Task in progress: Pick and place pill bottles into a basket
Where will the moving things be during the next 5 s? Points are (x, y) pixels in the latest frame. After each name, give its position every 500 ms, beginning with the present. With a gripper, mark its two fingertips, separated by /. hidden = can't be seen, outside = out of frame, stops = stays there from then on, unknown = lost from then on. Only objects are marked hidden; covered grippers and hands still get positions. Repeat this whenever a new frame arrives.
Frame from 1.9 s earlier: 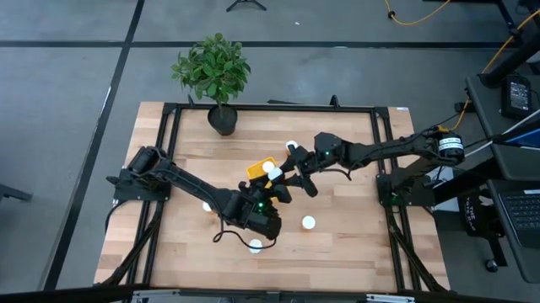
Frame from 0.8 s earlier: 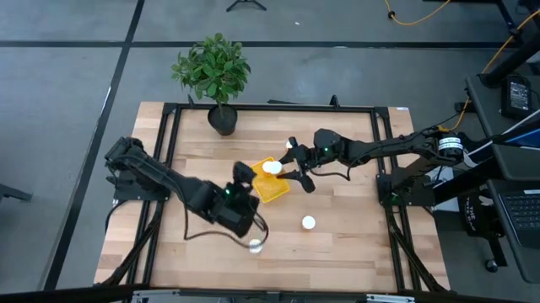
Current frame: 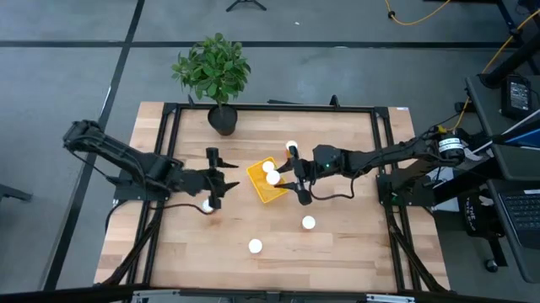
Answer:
orange pill bottle with white cap: (273, 180) (264, 178) (259, 172) (258, 174) stops
robot's left gripper: (239, 167)/(239, 182) (236, 168)/(236, 182) (234, 166)/(235, 180) (234, 166)/(235, 180) (234, 166)/(235, 179) (234, 166)/(235, 179) (235, 167)/(235, 181) (240, 169)/(241, 184) (251, 165)/(253, 181) (256, 164)/(258, 180) (257, 168)/(258, 181)
robot's right gripper: (275, 186)/(273, 175) (262, 184)/(262, 173) (256, 177)/(258, 167) (256, 178)/(259, 168) (257, 177)/(260, 168) (256, 179)/(258, 169) stops

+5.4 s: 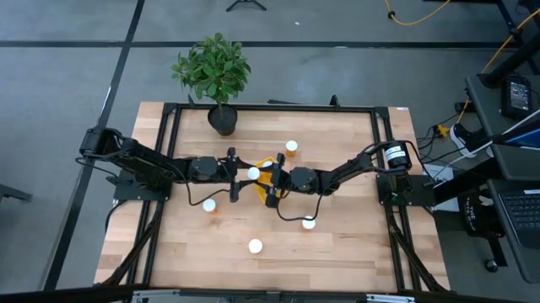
robot's left gripper: (257, 168)/(258, 180) (256, 166)/(257, 178) (256, 165)/(257, 177) (256, 163)/(259, 174) (260, 165)/(263, 176) (259, 166)/(261, 177) (258, 166)/(260, 177) (257, 165)/(261, 177) (258, 165)/(261, 177) (253, 167)/(254, 179) (243, 177)/(243, 182)
robot's right gripper: (252, 181)/(254, 171) (257, 184)/(261, 169) (276, 181)/(279, 170) (287, 179)/(287, 179) stops

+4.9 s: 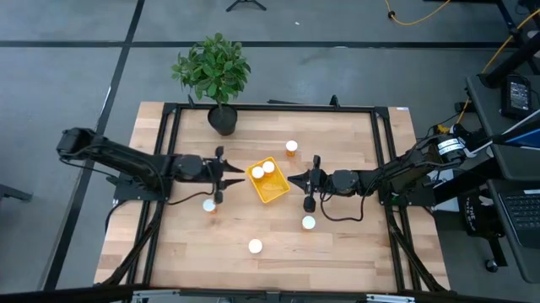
robot's left gripper: (245, 173)/(245, 180) (239, 185)/(239, 185) (237, 189)/(237, 189) (237, 192)/(237, 192) (237, 185)/(237, 185) (238, 168)/(238, 168) (237, 161)/(237, 161) stops
robot's right gripper: (288, 180)/(288, 179) (288, 180)/(288, 179) (288, 180)/(288, 179) (288, 180)/(288, 179) (288, 176)/(288, 175) (291, 163)/(291, 162) (291, 163)/(298, 149) (295, 159)/(305, 145) (292, 155)/(301, 142) (285, 152)/(294, 139) (287, 151)/(295, 140)

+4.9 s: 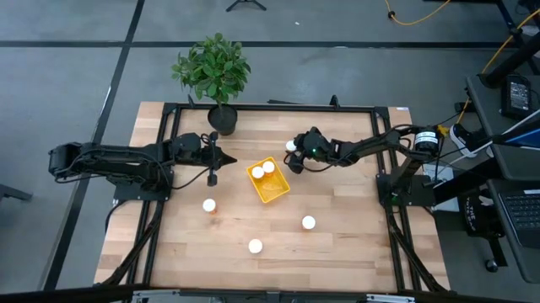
orange pill bottle with white cap: (291, 149) (291, 149) (292, 148) (290, 149) (290, 153) (295, 165) (295, 168) (293, 164) (292, 167) (291, 168) (288, 176)
robot's right gripper: (287, 151)/(295, 139) (287, 151)/(294, 140) (288, 150)/(293, 141) (286, 150)/(292, 141) (289, 156)/(292, 146) (295, 169)/(294, 157) (295, 176)/(293, 163) (293, 167)/(293, 154) (293, 173)/(291, 159) (292, 173)/(290, 160) (287, 182)/(286, 169)

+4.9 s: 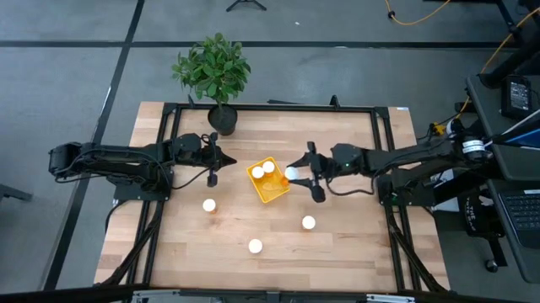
orange pill bottle with white cap: (289, 176) (281, 176) (273, 177) stops
robot's right gripper: (289, 181)/(288, 168) (278, 181)/(278, 169) stops

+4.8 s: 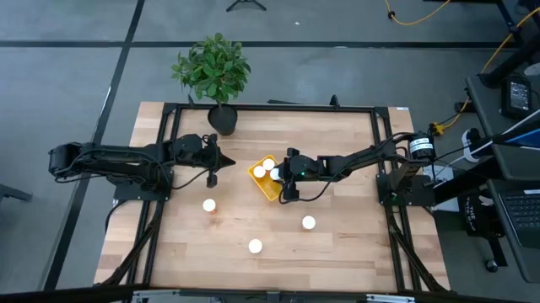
robot's left gripper: (236, 163)/(236, 163) (236, 163)/(236, 163) (236, 163)/(236, 163) (238, 165)/(238, 167) (239, 162)/(238, 176) (237, 176)/(234, 191) (223, 188)/(219, 204) (213, 197)/(210, 212) (208, 196)/(208, 210) (208, 200)/(208, 214) (212, 200)/(212, 214)
robot's right gripper: (274, 180)/(275, 169) (274, 181)/(275, 167) (274, 179)/(276, 163) (279, 175)/(281, 158) (286, 172)/(288, 159) (293, 171)/(293, 170) (292, 173)/(292, 173) (292, 184)/(292, 183) stops

